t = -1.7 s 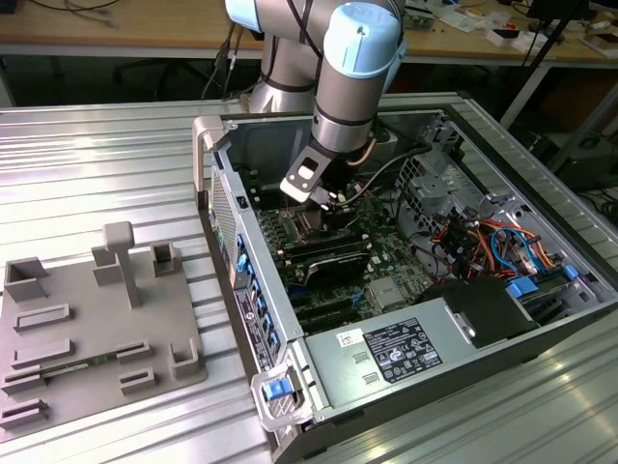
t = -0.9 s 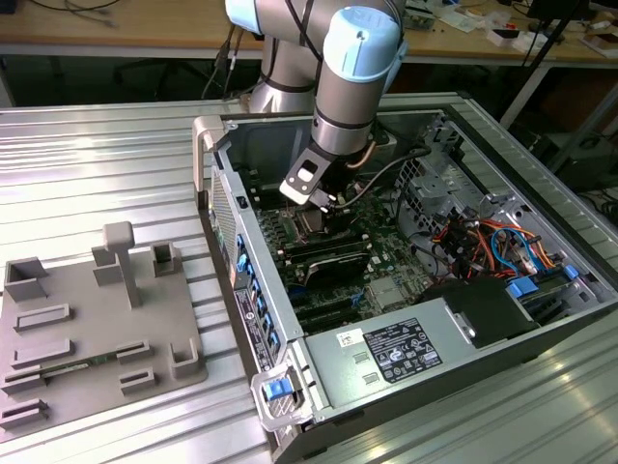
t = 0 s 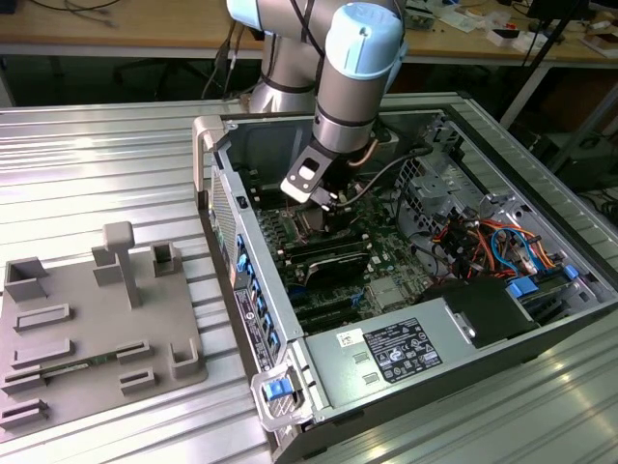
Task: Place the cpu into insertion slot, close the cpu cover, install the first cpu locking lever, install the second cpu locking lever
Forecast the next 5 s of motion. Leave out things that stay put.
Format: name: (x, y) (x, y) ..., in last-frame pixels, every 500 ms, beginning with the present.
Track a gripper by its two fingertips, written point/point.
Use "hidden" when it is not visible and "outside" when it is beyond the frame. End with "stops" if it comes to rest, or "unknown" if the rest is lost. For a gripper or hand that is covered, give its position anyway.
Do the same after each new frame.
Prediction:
gripper: (329, 229)/(316, 204) (330, 225)/(317, 200) (332, 220)/(318, 195) (329, 215)/(320, 198) (326, 208)/(324, 205) (325, 207)/(325, 207) (325, 207)/(325, 207) (325, 207)/(325, 207) (325, 207)/(325, 207) (327, 206)/(327, 206) (328, 200)/(328, 199)

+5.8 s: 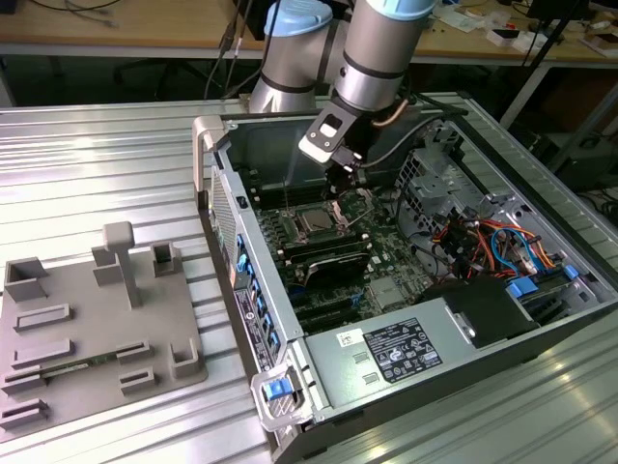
gripper: (333, 193)/(333, 193) (345, 191)/(345, 191) (356, 189)/(356, 189) (364, 187)/(363, 187) (371, 184)/(371, 184) (379, 183)/(379, 183) (382, 183)/(382, 183) (381, 186)/(381, 186) (379, 190)/(379, 189) (378, 190)/(377, 190) (374, 191)/(374, 191)

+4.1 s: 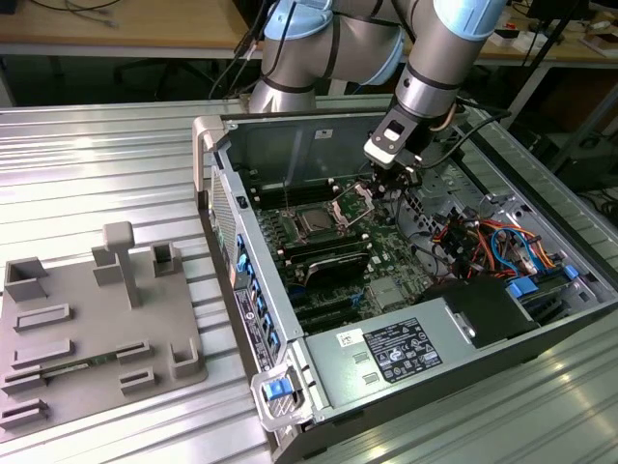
metal CPU socket cover: (352, 206) (352, 205) (350, 205) (347, 204) (345, 204) (342, 203) (337, 205) (331, 210) (324, 215) (318, 220) (318, 220)
gripper: (379, 190)/(378, 190) (377, 191)/(377, 190) (374, 191)/(373, 191) (369, 192)/(369, 192) (365, 193)/(364, 192) (356, 194)/(356, 194) (348, 196)/(348, 195) (338, 197)/(338, 197) (325, 202)/(324, 202) (313, 206)/(312, 206) (307, 209)/(307, 209)

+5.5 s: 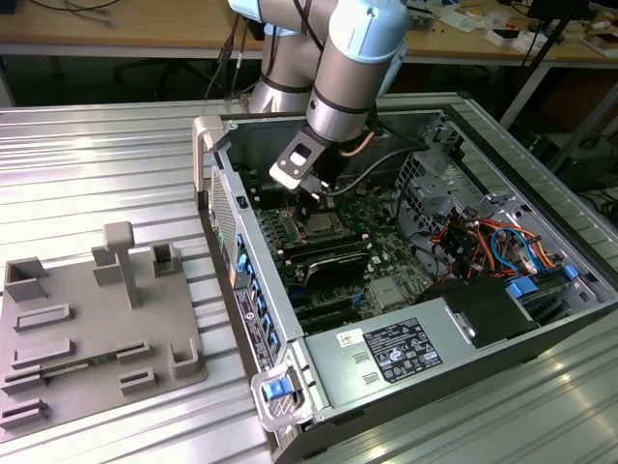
gripper: (305, 213)/(305, 213) (304, 215)/(303, 215) (304, 212)/(304, 212) (310, 211)/(310, 211) (314, 210)/(314, 210) (314, 210)/(314, 210) (315, 210)/(314, 210) (314, 210)/(314, 210) (306, 211)/(306, 211) (307, 203)/(307, 202) (310, 193)/(310, 192)

